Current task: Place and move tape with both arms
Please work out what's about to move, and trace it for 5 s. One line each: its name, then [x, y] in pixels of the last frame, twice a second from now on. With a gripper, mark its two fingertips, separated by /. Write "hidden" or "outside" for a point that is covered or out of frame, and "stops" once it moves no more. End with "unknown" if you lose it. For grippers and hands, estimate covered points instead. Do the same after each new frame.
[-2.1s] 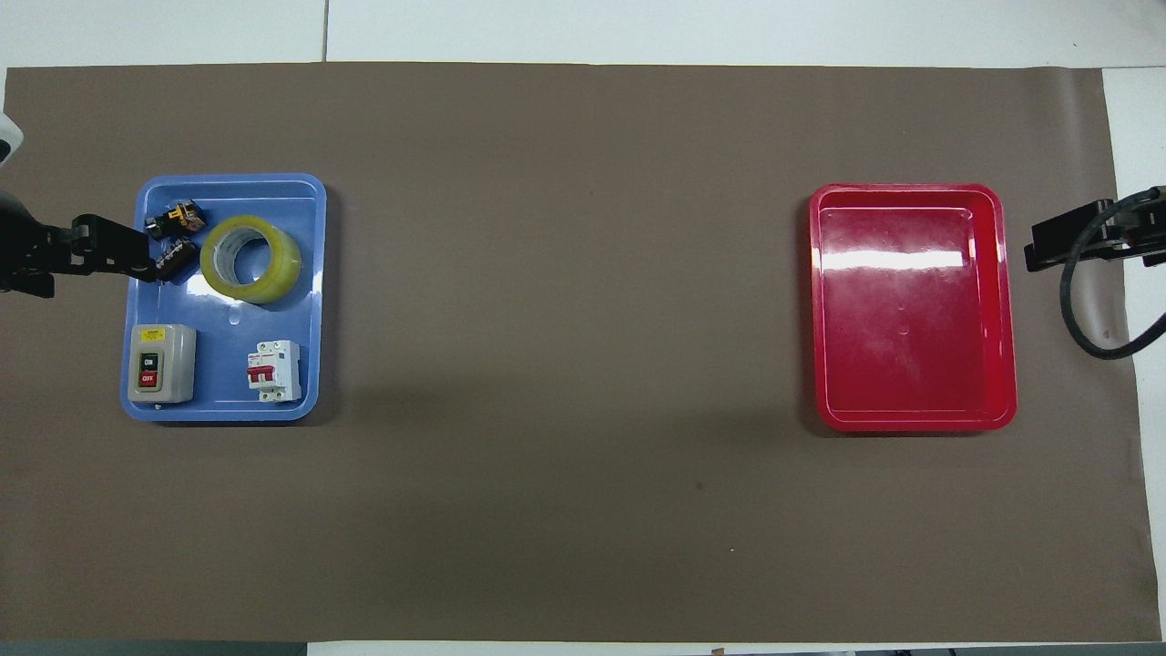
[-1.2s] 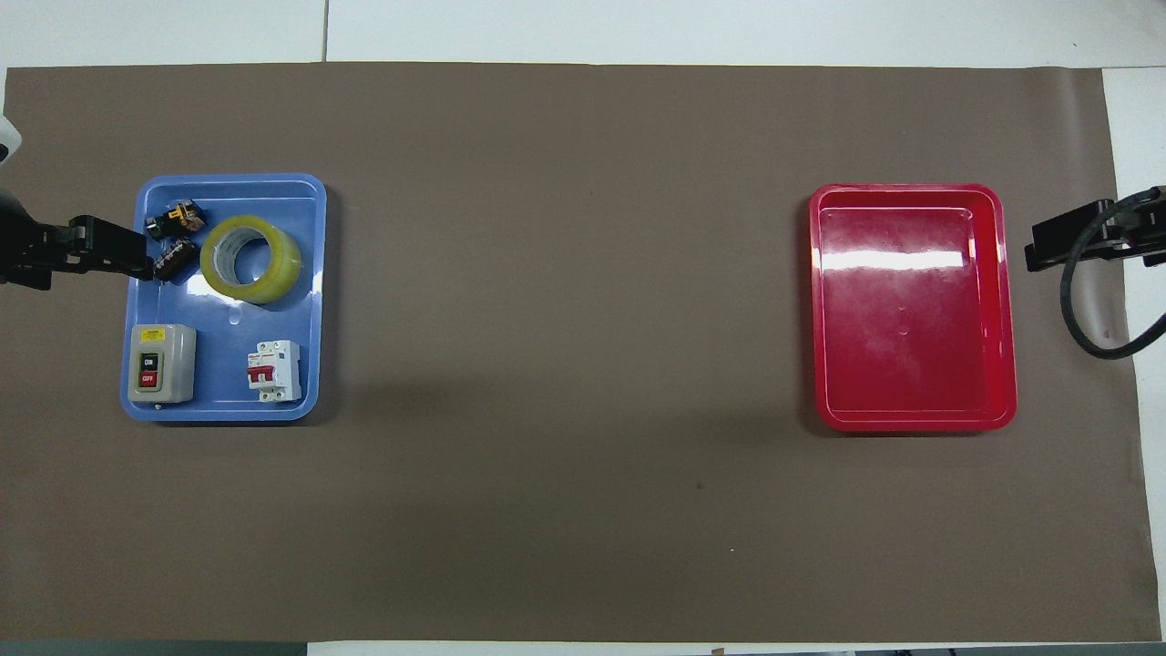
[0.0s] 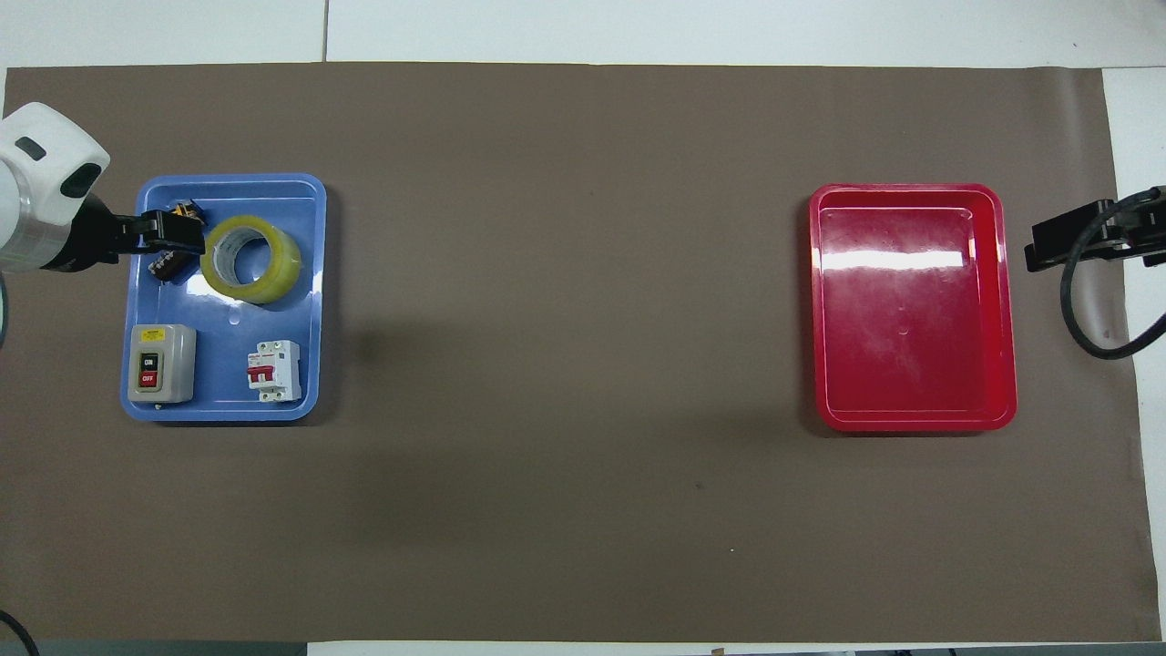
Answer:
yellow tape roll: [250, 259] [250, 259] [251, 261] [257, 268] [239, 256] [331, 262] [496, 286] [580, 305] stops
robot's left gripper: [191, 242]/[109, 251] [215, 234]/[145, 243] [223, 261]/[192, 265] [217, 264]/[202, 266] [206, 258]/[191, 260] [237, 239]/[221, 240] [474, 290]/[458, 293] [556, 300]/[541, 303] [558, 282]/[516, 291] [426, 257]/[352, 267] [253, 262]/[166, 268]
robot's right gripper: [1147, 252]/[1036, 257] [1147, 252]/[1036, 257] [1147, 252]/[1036, 258] [1147, 252]/[1036, 258] [1147, 252]/[1036, 258] [1147, 252]/[1036, 258] [1147, 252]/[1036, 257] [1146, 254]/[1035, 259] [1145, 254]/[1035, 259] [1117, 257]/[1011, 263] [931, 276]/[831, 283]

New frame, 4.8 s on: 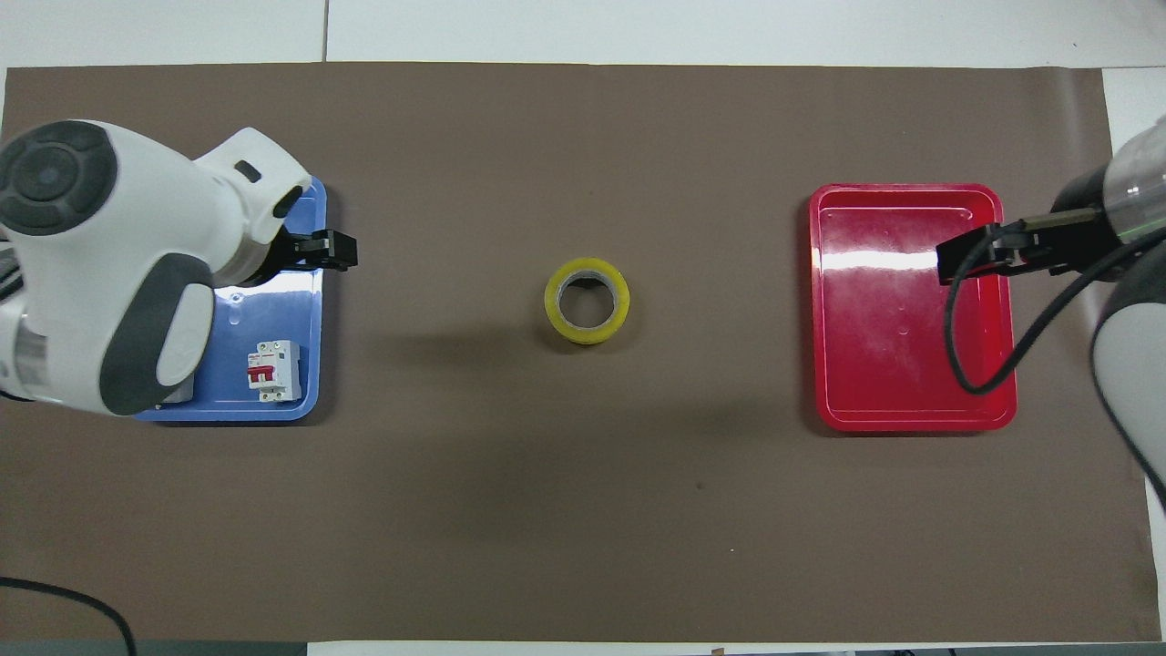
yellow tape roll: [587, 301] [587, 301] [587, 301] [587, 301] [587, 301] [588, 304] [634, 275] [831, 230] [907, 268] [908, 292] [909, 308]
robot's left gripper: [338, 257]/[259, 265] [167, 252]/[71, 259] [150, 263]/[54, 271] stops
robot's right gripper: [1061, 260]/[958, 270] [783, 283]/[694, 289] [688, 274]/[613, 282] [648, 293]/[584, 308] [649, 293]/[589, 310] [632, 300]/[606, 308] [671, 266]/[656, 268] [874, 224]/[857, 227] [943, 267]/[928, 270] [944, 299]/[930, 303] [943, 300]/[924, 306]

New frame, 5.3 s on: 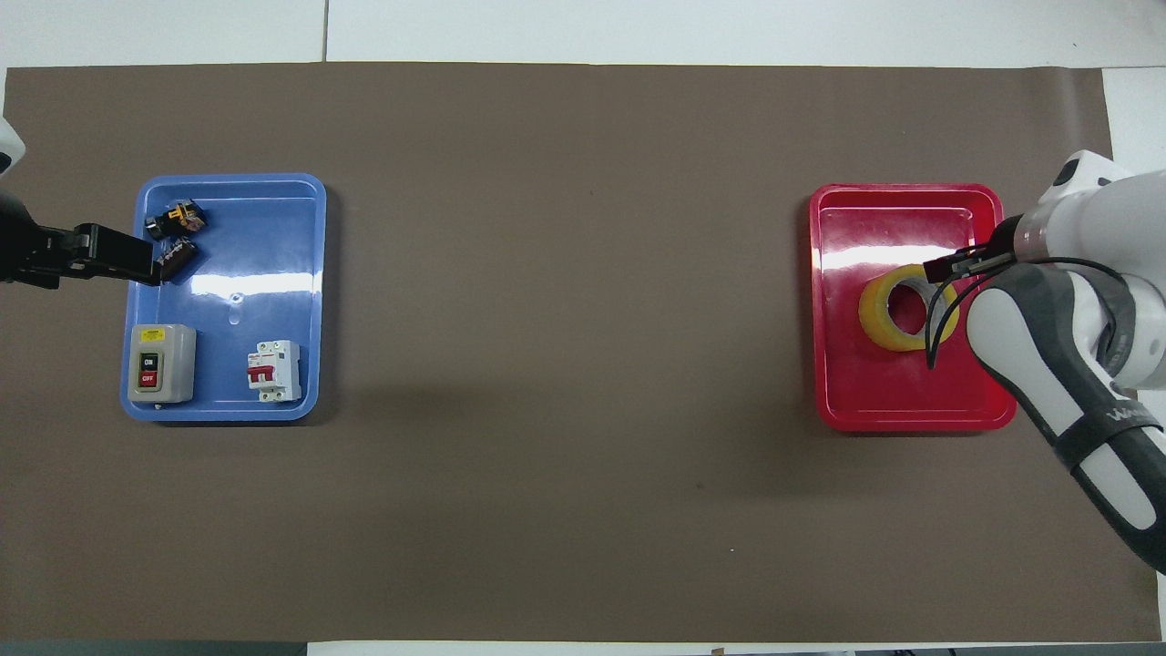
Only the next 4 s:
robot's right gripper: [984, 255]/[931, 270] [1024, 214]/[936, 219] [1115, 255]/[1004, 252] [1164, 273]/[1047, 272] outside/[1058, 300] outside/[1051, 298] stops

